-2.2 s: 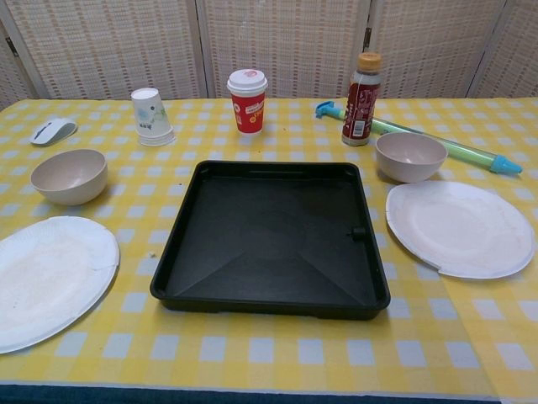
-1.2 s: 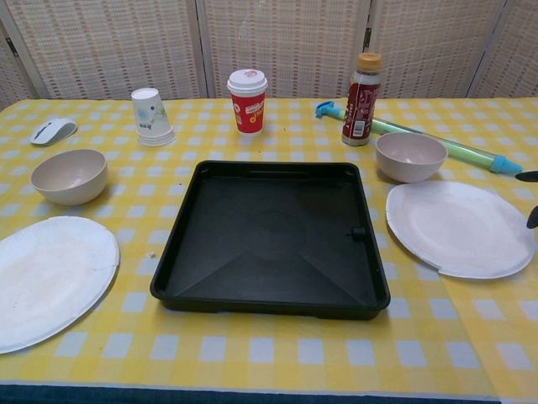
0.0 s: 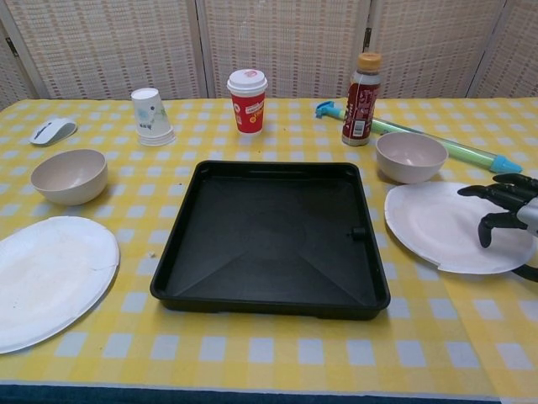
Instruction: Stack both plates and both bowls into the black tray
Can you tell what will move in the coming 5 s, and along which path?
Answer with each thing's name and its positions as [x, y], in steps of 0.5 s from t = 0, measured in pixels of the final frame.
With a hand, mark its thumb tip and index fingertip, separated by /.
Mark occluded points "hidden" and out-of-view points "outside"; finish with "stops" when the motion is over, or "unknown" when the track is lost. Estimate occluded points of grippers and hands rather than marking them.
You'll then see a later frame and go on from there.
white paper plate: [460, 227] [462, 223] [463, 198] [419, 170] [314, 171] [268, 172] [263, 181] [266, 211] [274, 232] stops
right robot hand: [507, 266]/[486, 247] [500, 245]/[491, 239] [511, 196]/[504, 194] [474, 148]/[465, 145] [350, 149]/[339, 141] [293, 152]/[284, 142] [293, 168]/[276, 154] [319, 212]/[281, 176] [358, 252]/[298, 178] [445, 201]/[394, 98] outside

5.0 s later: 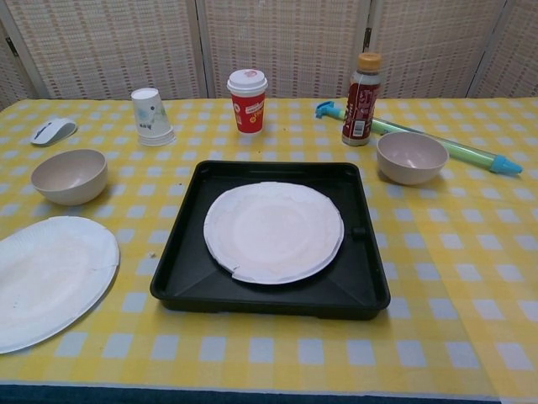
white paper plate: [34, 284] [34, 284] [34, 284] [34, 284] [34, 284] [34, 284] [37, 282] [43, 272] [44, 264] [38, 228] [76, 201]

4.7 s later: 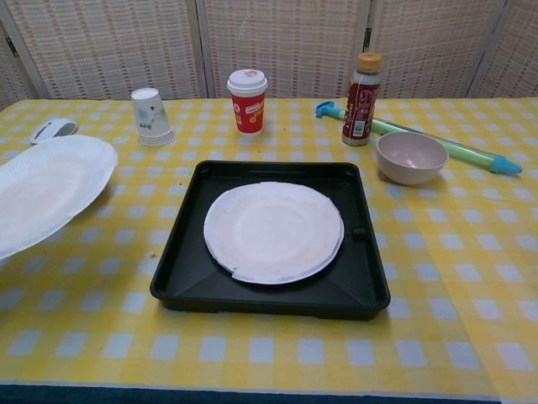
white paper plate: [32, 199] [114, 203] [189, 205] [236, 204] [264, 213] [277, 227] stops
left robot hand: outside outside [130, 242]/[131, 232] [182, 239]/[186, 228] [218, 244]/[221, 234] [234, 262]/[263, 220] [224, 265]/[268, 183] [136, 225]/[170, 170] [57, 195]/[75, 174] [52, 199]/[64, 183] [57, 198]/[61, 186]

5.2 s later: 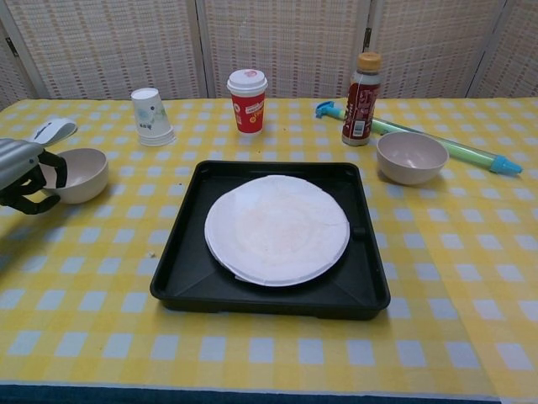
beige bowl: [72, 176] [96, 161] [153, 157] [240, 178] [272, 199] [279, 214] stops
left robot hand: [59, 198]/[60, 187] [74, 186]/[73, 177] [128, 185]/[127, 174] [214, 207]/[214, 196] [246, 226]/[248, 216] [251, 243]/[261, 216] [206, 240]/[241, 151] [71, 199]/[97, 118] outside outside outside
right robot hand: outside outside outside outside outside outside outside outside outside [528, 162]/[505, 130] [462, 173]/[447, 154]

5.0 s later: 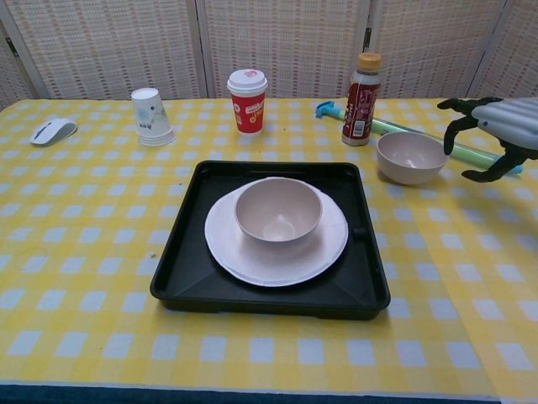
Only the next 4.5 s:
beige bowl with pink stain: [412, 158] [412, 158] [411, 157] [408, 137] [359, 138] [306, 166] [287, 192] [283, 204] [280, 208] [280, 208]
right robot hand: [462, 173]/[447, 154] [436, 176]/[427, 167] [430, 172]/[428, 164] [430, 155]/[428, 146] [388, 158]/[385, 148] [340, 187]/[336, 178] [320, 211]/[316, 204] [327, 216]/[311, 197] [362, 203]/[312, 136] outside

